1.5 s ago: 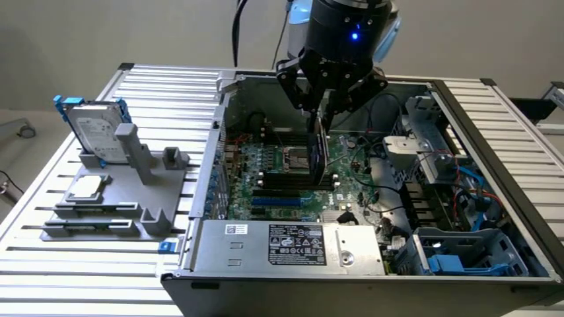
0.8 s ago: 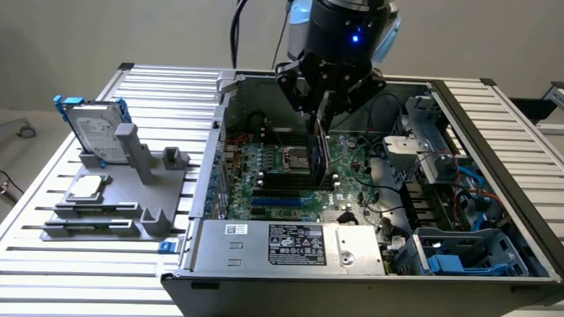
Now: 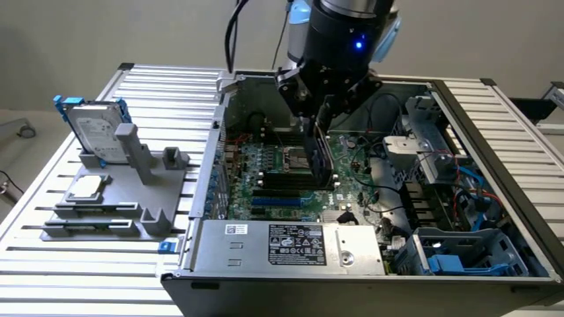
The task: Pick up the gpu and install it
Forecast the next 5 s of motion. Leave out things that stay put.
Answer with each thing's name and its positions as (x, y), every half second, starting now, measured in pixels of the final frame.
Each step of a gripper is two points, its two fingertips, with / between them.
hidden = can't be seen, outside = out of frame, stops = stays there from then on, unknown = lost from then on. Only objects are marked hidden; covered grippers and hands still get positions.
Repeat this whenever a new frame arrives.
graphics card: (315, 143) (313, 143) (311, 144) (309, 144) (307, 145) (305, 146) (303, 146) (301, 147) stops
gripper: (318, 130)/(307, 131) (317, 132)/(306, 133) (315, 133)/(305, 135) (314, 134)/(304, 137) (312, 135)/(303, 139) (310, 136)/(302, 140) (309, 137)/(301, 142) (307, 138)/(300, 143) (305, 139)/(299, 145) stops

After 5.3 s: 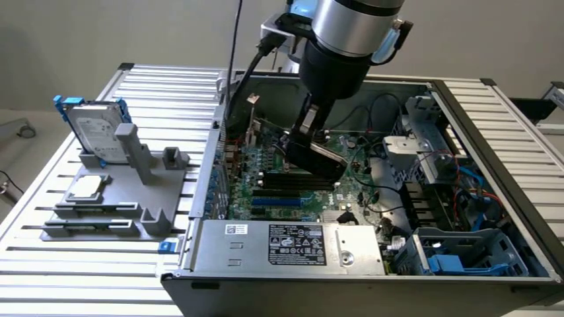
graphics card: (299, 149) (301, 150) (303, 152) (304, 155) (299, 158) (297, 160) (299, 161) (303, 163) (301, 166) (297, 169) (292, 173)
gripper: (303, 142)/(299, 150) (303, 144)/(301, 151) (306, 145)/(304, 153) (305, 147)/(304, 155) (301, 149)/(300, 157) (299, 151)/(299, 159) (300, 152)/(301, 160) (304, 154)/(305, 162) (302, 156)/(303, 164) (293, 160)/(293, 168) (289, 164)/(290, 172)

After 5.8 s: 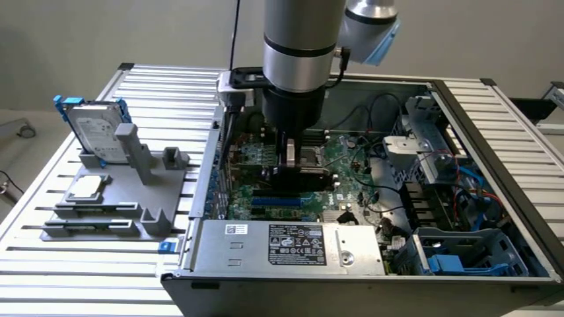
graphics card: (285, 178) (282, 180) (280, 182) (278, 184) (277, 185) (276, 186) stops
gripper: (283, 169)/(283, 177) (282, 170)/(283, 178) (282, 173)/(282, 181) (281, 175)/(281, 183) (280, 177)/(280, 185) (279, 177)/(280, 185) stops

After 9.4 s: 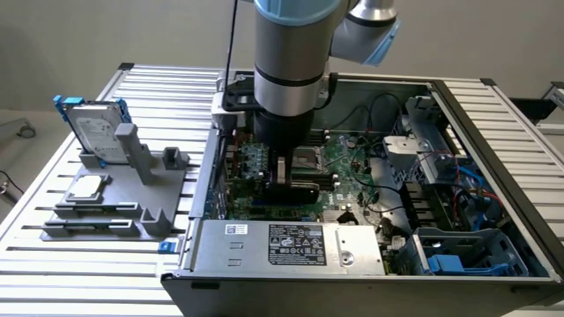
gripper: (275, 176)/(276, 191) (275, 168)/(276, 183) (275, 164)/(276, 175) (276, 169)/(276, 171) (276, 169)/(276, 170) (276, 169)/(276, 170) (275, 169)/(275, 170) (275, 172)/(275, 173) stops

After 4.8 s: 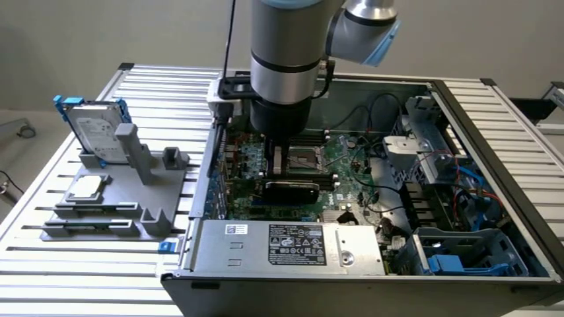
gripper: (272, 175)/(272, 176) (272, 176)/(272, 176) (272, 176)/(272, 177) (272, 177)/(272, 177) (272, 177)/(272, 178) (272, 178)/(272, 179) (272, 178)/(272, 178) (271, 174)/(271, 174) (265, 173)/(265, 173) (258, 172)/(258, 172) (253, 171)/(253, 171)

